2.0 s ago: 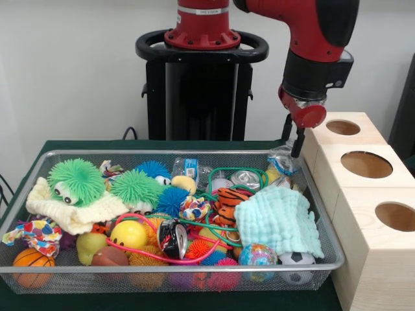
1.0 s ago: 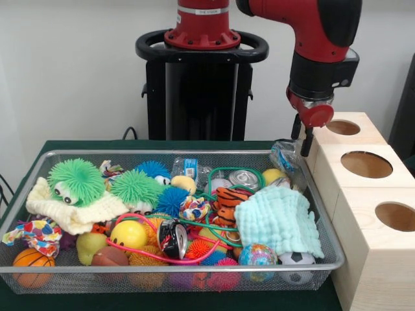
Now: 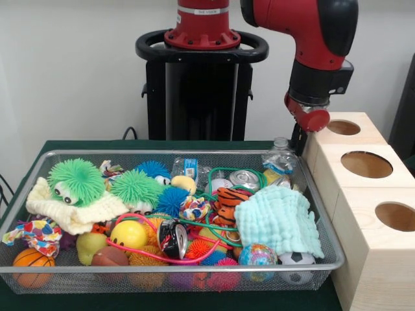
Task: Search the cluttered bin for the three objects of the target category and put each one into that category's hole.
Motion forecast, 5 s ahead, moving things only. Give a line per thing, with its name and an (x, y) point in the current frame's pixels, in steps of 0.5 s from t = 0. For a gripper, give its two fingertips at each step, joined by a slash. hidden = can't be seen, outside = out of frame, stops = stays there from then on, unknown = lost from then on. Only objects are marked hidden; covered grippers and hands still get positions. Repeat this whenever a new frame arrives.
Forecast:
crushed clear plastic bottle: (280, 157) (283, 159) (283, 159) (282, 159) (273, 159) (247, 162) (230, 161) (230, 161) (230, 161) (229, 162) (237, 158)
gripper: (298, 156)/(293, 149) (292, 149)/(292, 149) (291, 147)/(291, 147) (290, 152)/(283, 141) (271, 158)/(263, 146) (264, 162)/(256, 150) (268, 163)/(258, 151) (274, 152)/(263, 141) (250, 148)/(239, 138) (235, 150)/(224, 142) (228, 137)/(217, 129)

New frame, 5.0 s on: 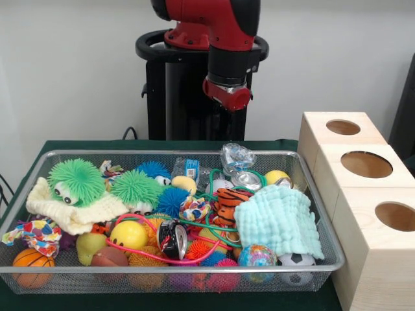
gripper: (229, 139)/(218, 131) (232, 132)/(221, 124) (231, 125)/(219, 117) (221, 123)/(209, 117) (227, 124)/(214, 118) (225, 126)/(212, 121) (220, 136)/(206, 131) (228, 149)/(213, 147) (236, 154)/(220, 155) (242, 155)/(226, 156) (241, 155)/(225, 156)

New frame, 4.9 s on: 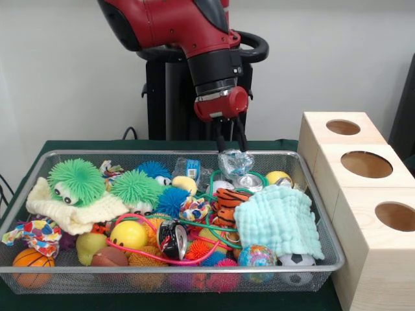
crushed clear plastic bottle: (235, 164) (231, 167) (229, 169) (230, 170) (228, 169) (223, 167) stops
gripper: (241, 155)/(225, 156) (238, 163)/(224, 163) (237, 164)/(223, 165) (230, 165)/(229, 165) (227, 163)/(227, 163) (210, 149)/(210, 149) (203, 136)/(203, 136) (210, 136)/(210, 136) (219, 142)/(204, 137) (223, 145)/(209, 134) (207, 144)/(194, 131)

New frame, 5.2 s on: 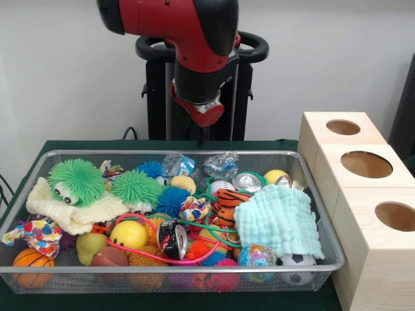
gripper: (200, 144)/(187, 131) (184, 156)/(172, 141) (202, 173)/(189, 158) (243, 171)/(229, 156) (247, 161)/(233, 145) (231, 155)/(218, 139) (223, 158)/(211, 141) (221, 171)/(209, 155) (219, 179)/(207, 163) (220, 175)/(208, 159) (222, 175)/(211, 159)

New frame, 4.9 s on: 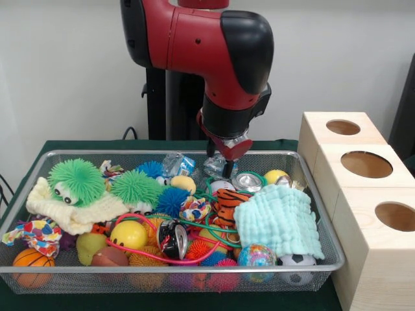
crushed clear plastic bottle: (221, 166) (222, 168) (224, 168) (223, 166) (226, 166) (227, 166) (222, 165) (217, 162) (198, 147) (188, 134) (212, 132)
gripper: (221, 175)/(210, 159) (232, 181)/(220, 166) (234, 182)/(222, 167) (235, 179)/(223, 164) (240, 172)/(229, 157) (241, 173)/(230, 158) (235, 167)/(232, 162) (231, 162)/(228, 157) (213, 147)/(210, 142) (201, 134)/(198, 129) (226, 136)/(224, 130)

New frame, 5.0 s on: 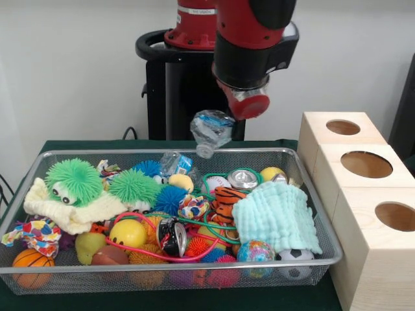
crushed clear plastic bottle: (212, 132) (281, 140) (357, 144) (381, 144) (391, 141) (400, 137) (392, 140) (370, 142) (358, 146) (361, 152) (361, 152)
gripper: (226, 136)/(224, 130) (298, 147)/(294, 141) (381, 159)/(376, 153) (405, 159)/(401, 154) (411, 157)/(406, 152) outside (414, 154)/(410, 150) (390, 154)/(386, 150) (376, 159)/(373, 155) (380, 168)/(376, 164) (381, 168)/(376, 164)

